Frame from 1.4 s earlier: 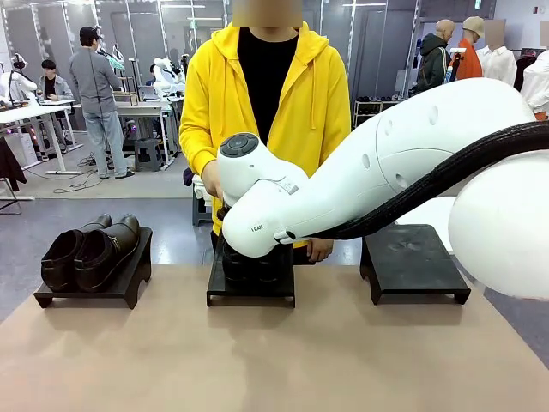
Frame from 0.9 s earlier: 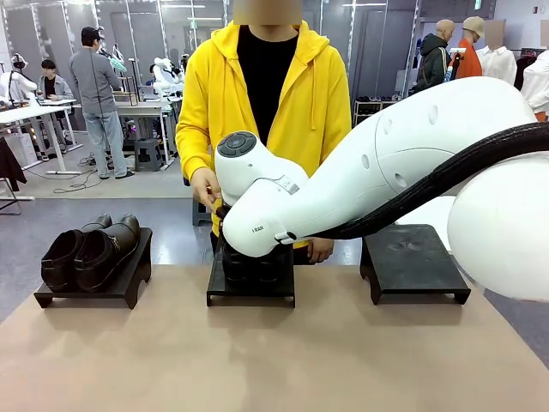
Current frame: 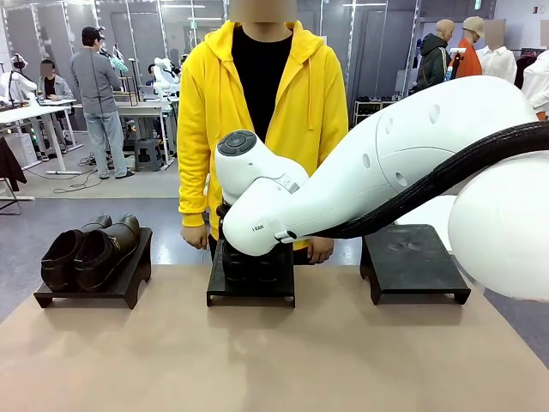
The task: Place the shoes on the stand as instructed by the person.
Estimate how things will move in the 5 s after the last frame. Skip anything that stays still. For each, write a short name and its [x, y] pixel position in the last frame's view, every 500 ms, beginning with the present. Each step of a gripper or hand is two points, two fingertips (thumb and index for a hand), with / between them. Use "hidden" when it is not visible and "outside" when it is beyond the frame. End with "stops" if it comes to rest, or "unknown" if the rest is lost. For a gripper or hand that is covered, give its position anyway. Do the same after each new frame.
human hand on the left: [204, 245]/[199, 249] [208, 249]/[203, 254] [211, 253]/[208, 259] [213, 255]/[210, 261] stops
robot's right gripper: [270, 245]/[236, 245] [270, 245]/[236, 245] [268, 239]/[232, 234] [310, 234]/[276, 215] [396, 255]/[373, 218] [488, 286]/[472, 238] [488, 283]/[472, 235] [489, 284]/[473, 235] [547, 300]/[542, 244] outside outside

